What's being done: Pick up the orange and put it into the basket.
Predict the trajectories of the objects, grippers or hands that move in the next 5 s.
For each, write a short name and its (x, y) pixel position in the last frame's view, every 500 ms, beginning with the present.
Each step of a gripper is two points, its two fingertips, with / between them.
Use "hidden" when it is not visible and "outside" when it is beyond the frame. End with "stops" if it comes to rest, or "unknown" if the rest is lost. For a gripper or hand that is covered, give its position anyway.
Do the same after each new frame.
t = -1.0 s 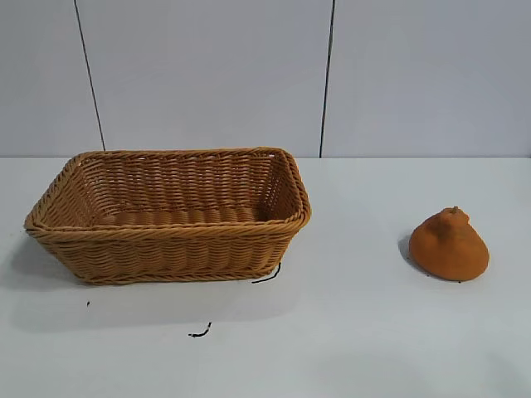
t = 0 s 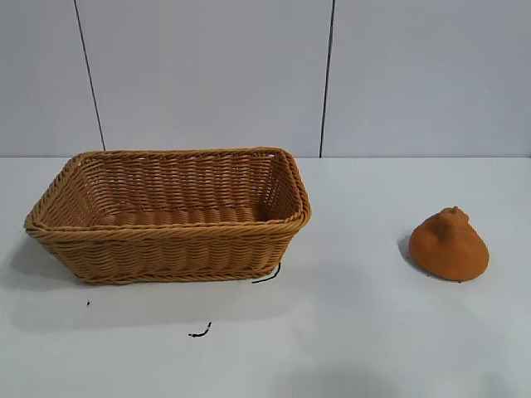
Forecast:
orange with knobby top: (449, 245) (449, 245) (449, 246) (450, 247) (453, 191) (460, 91) (376, 86) (240, 143) (181, 181) (183, 204) (184, 219)
black robot gripper: outside (500, 101)/(529, 101) (473, 144)/(520, 143) (437, 223)/(496, 220) (433, 201)/(484, 195) (452, 100)/(480, 90) (370, 95)/(392, 84) (237, 151)/(252, 140) (199, 147)/(225, 138) (236, 98)/(287, 90) (312, 68)/(380, 61)

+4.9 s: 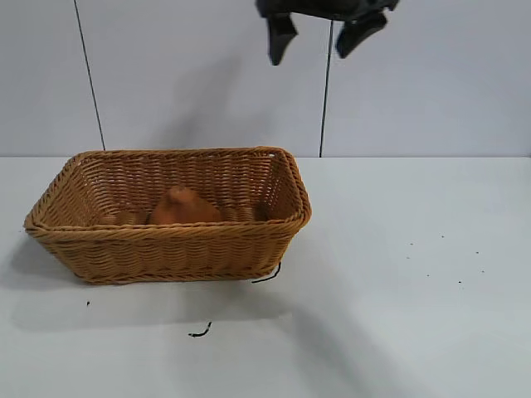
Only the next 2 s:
black robot gripper: (275, 65)/(342, 57) (423, 77)/(495, 74) (427, 81)/(502, 84) outside outside

